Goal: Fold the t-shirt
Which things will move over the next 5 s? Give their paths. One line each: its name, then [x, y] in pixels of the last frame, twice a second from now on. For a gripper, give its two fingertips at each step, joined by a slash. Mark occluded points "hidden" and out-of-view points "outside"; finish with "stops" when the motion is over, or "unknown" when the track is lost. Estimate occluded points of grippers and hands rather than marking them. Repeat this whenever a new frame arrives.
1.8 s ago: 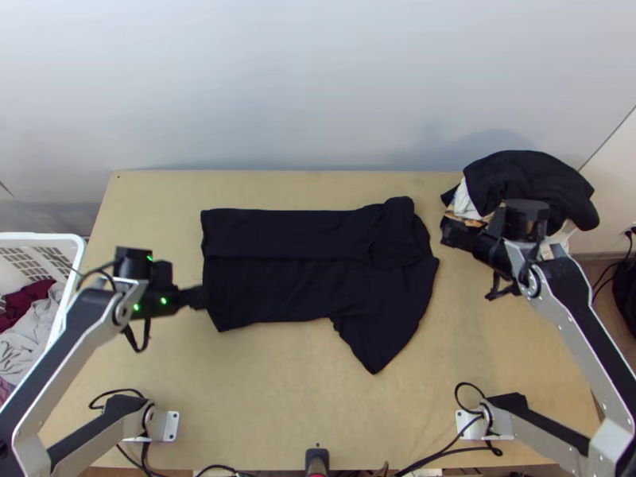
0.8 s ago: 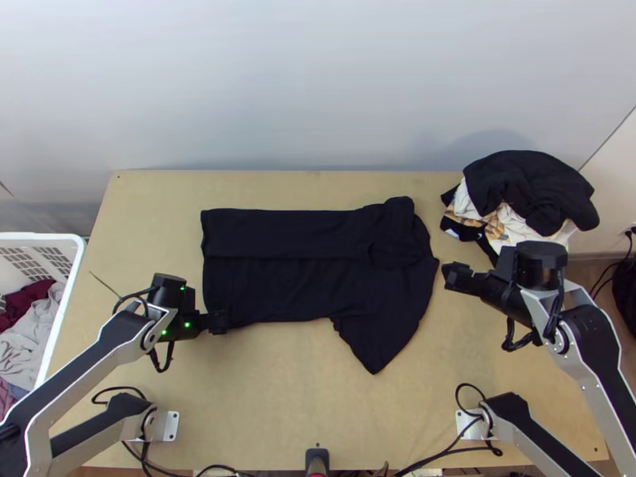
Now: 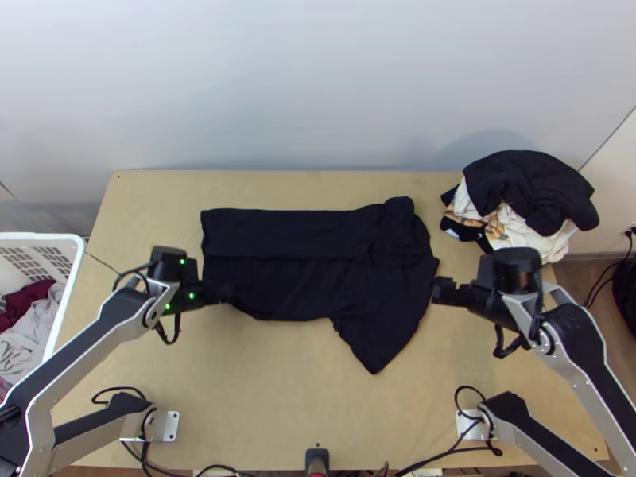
robot's left gripper: [226, 292]/[226, 292] [222, 265]/[222, 265] [219, 256]/[237, 252] [216, 258]/[236, 256] [214, 258]/[234, 256] [220, 267]/[238, 265] [231, 266]/[232, 265] [214, 275]/[215, 275] [205, 299]/[206, 298] [194, 312]/[194, 312] [190, 309]/[191, 309]
robot's right gripper: [425, 281]/[460, 286] [397, 316]/[429, 315] [388, 318]/[419, 318] [386, 313]/[417, 314] [383, 310]/[414, 312] [382, 306]/[413, 309] [382, 308]/[414, 310] [369, 348]/[399, 337] [356, 372]/[383, 351] [358, 369]/[382, 351] [374, 344]/[374, 344]

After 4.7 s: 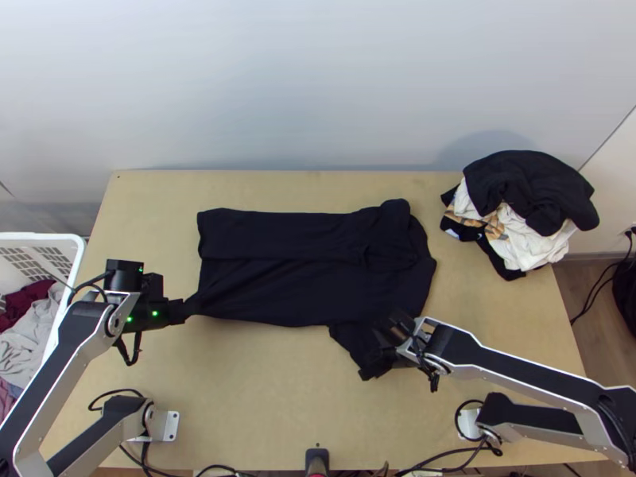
black t-shirt: [325, 273] [324, 272] [321, 259] [324, 246] [325, 240] [324, 237] [324, 236] [324, 236] [324, 236] [325, 236] [328, 232]
robot's left gripper: [191, 312]/[192, 312] [190, 307]/[191, 307] [189, 290]/[189, 290] [195, 244]/[196, 244] [206, 198]/[206, 198] [211, 207]/[212, 206] [193, 209]/[220, 200] [189, 233]/[216, 226] [204, 238]/[231, 233] [229, 236]/[230, 235] [234, 204]/[235, 204]
robot's right gripper: [364, 361]/[377, 352] [379, 338]/[379, 338] [394, 293]/[394, 293] [406, 228]/[406, 228] [402, 193]/[402, 193] [389, 199]/[395, 199] [370, 185]/[402, 189] [351, 196]/[385, 196] [334, 212]/[368, 208] [325, 229]/[358, 224] [319, 250]/[349, 245]

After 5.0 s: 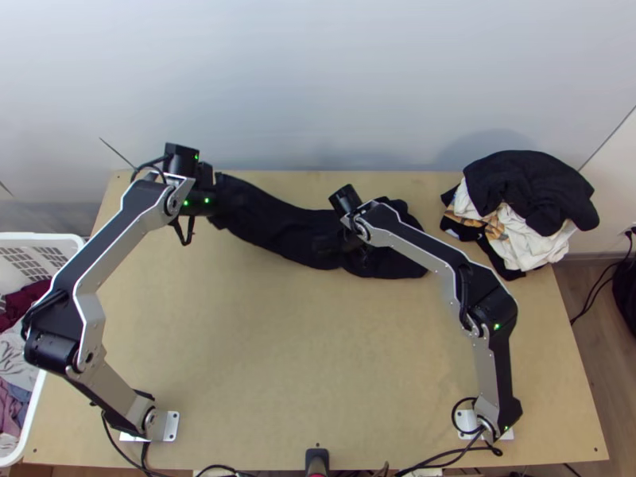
black t-shirt: [328, 232] [342, 229] [361, 231] [377, 235] stops
robot's left gripper: [234, 204]/[235, 204] [280, 200]/[281, 201] [341, 204]/[343, 205] [395, 223]/[396, 224] [395, 224]/[424, 233] [335, 178]/[370, 179] [240, 202]/[274, 200] [199, 232]/[232, 225] [191, 239]/[224, 231] stops
robot's right gripper: [319, 250]/[349, 245] [330, 245]/[360, 243] [377, 225]/[409, 231] [418, 229]/[449, 242] [420, 239]/[450, 252] [386, 226]/[419, 233] [345, 249]/[379, 236] [362, 276]/[389, 251] [356, 287]/[380, 260] [357, 276]/[380, 251] [359, 254]/[376, 237]

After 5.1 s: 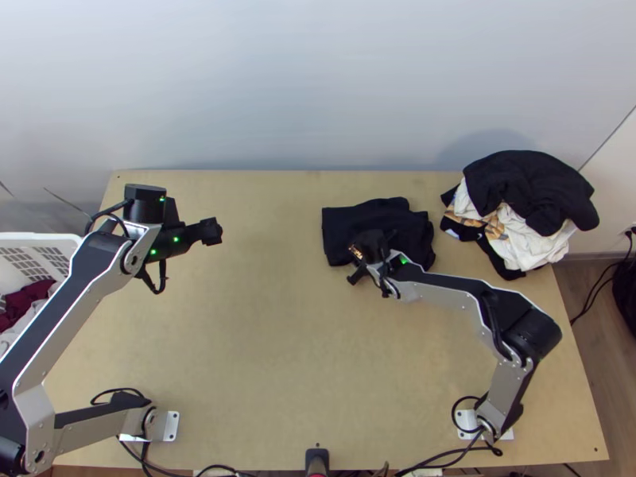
black t-shirt: [379, 235] [385, 223] [439, 194] [560, 162] [605, 170] [548, 183] [514, 191] [512, 193] [509, 203] stops
robot's left gripper: [190, 237]/[222, 229] [186, 236]/[218, 227] [176, 248]/[208, 238] [172, 268]/[204, 259] [171, 280]/[203, 271] [153, 283]/[186, 272] [151, 283]/[184, 272] [152, 285]/[184, 273] [148, 295]/[181, 282] [146, 301]/[180, 291] [128, 271]/[165, 263]
robot's right gripper: [364, 249]/[371, 241] [370, 219]/[374, 217] [433, 172]/[438, 172] [607, 116]/[613, 118] outside [535, 149]/[539, 151] [498, 181]/[520, 189] [527, 129]/[568, 143] [501, 148]/[535, 161] [480, 207]/[512, 218] [525, 158]/[568, 171]

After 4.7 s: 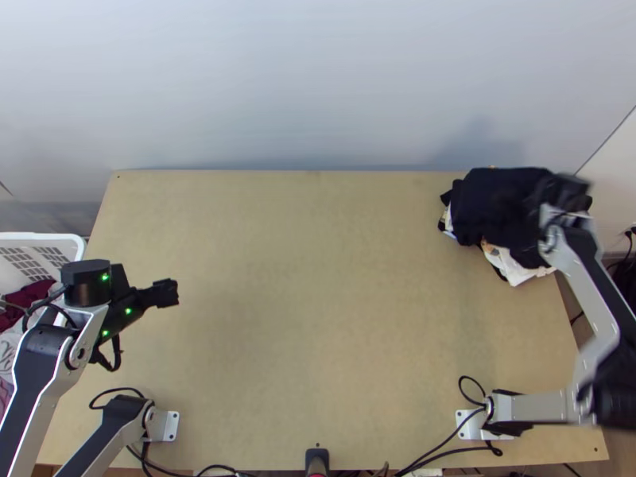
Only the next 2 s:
robot's left gripper: [143, 292]/[178, 283] [117, 270]/[156, 262] [115, 291]/[155, 285] [119, 289]/[158, 284] [120, 290]/[159, 285]
robot's right gripper: [498, 190]/[533, 203] [504, 186]/[549, 195] [471, 273]/[515, 275] [478, 286]/[521, 291] [479, 287]/[522, 293]

